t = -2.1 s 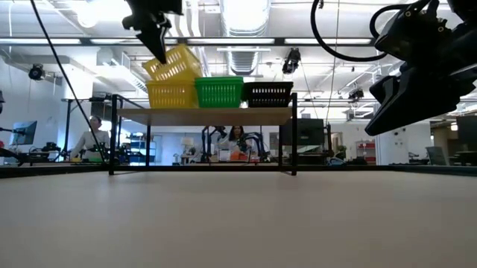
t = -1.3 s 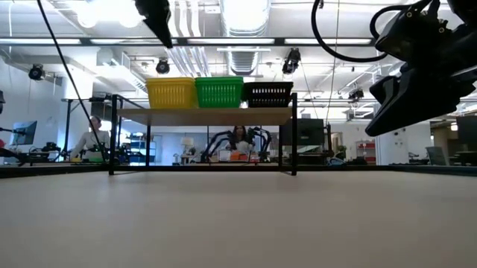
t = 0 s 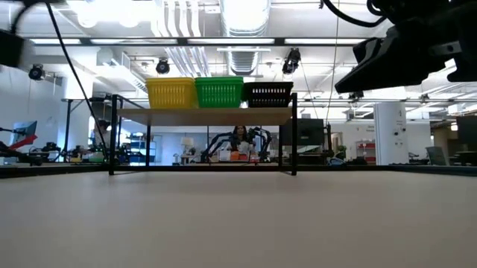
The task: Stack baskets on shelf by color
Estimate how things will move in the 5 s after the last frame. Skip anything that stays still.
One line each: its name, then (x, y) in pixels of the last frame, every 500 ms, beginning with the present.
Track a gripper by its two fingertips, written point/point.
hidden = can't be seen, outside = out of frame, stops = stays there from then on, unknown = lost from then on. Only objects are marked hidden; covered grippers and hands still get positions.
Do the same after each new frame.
black plastic basket: hidden (120, 162) (159, 162) (170, 162) (225, 162) (247, 162) (268, 96) (284, 42) (272, 71) (266, 82) (268, 88)
robot's left gripper: outside (199, 102)/(199, 102) (78, 109)/(78, 109) (141, 158)/(141, 158) (202, 81)/(202, 81) (181, 151)/(181, 151) (196, 172)/(196, 172) (199, 170)/(199, 170) (203, 167)/(203, 167) stops
robot's right gripper: (334, 92)/(334, 92) (337, 98)/(337, 98) (340, 138)/(339, 138) (350, 134)/(344, 132) (323, 90)/(313, 95) (240, 151)/(240, 145) (275, 129)/(274, 129) (286, 1)/(286, 1) (272, 66)/(272, 66) (270, 74)/(270, 74) (265, 69)/(265, 71)

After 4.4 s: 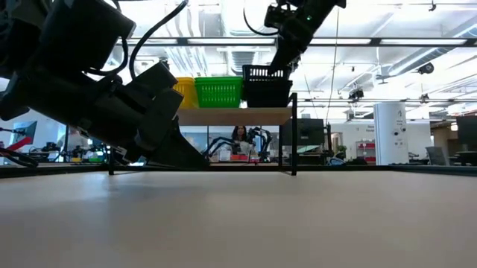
black plastic basket: (266, 80) (268, 87) (269, 91) stops
robot's left gripper: (204, 166)/(204, 166) (204, 166)/(204, 166) (207, 158)/(207, 158) (209, 158)/(209, 158) (209, 157)/(209, 157) (200, 51)/(200, 51) (186, 74)/(186, 74) (154, 94)/(154, 94) (148, 82)/(148, 82) (134, 73)/(134, 73) (124, 76)/(124, 76)
robot's right gripper: (268, 75)/(268, 75) (271, 72)/(271, 75) (259, 81)/(260, 82) (264, 73)/(264, 73) (244, 76)/(244, 76) (283, 62)/(283, 62) (357, 69)/(357, 69) (373, 86)/(373, 86) (374, 88)/(374, 89) (367, 91)/(367, 91) (372, 98)/(372, 98)

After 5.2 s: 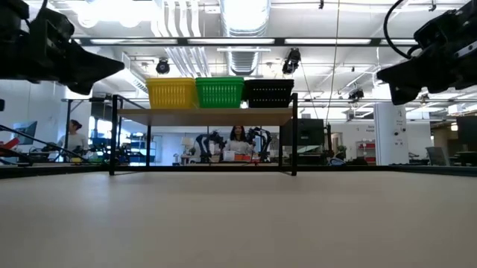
robot's left gripper: (123, 75)/(123, 75) (125, 85)/(125, 85) (127, 94)/(127, 94) (127, 101)/(127, 101) (127, 103)/(127, 103) (127, 107)/(127, 107) stops
robot's right gripper: (377, 98)/(377, 98) (380, 96)/(380, 96) (378, 97)/(378, 97) (380, 86)/(380, 86) stops

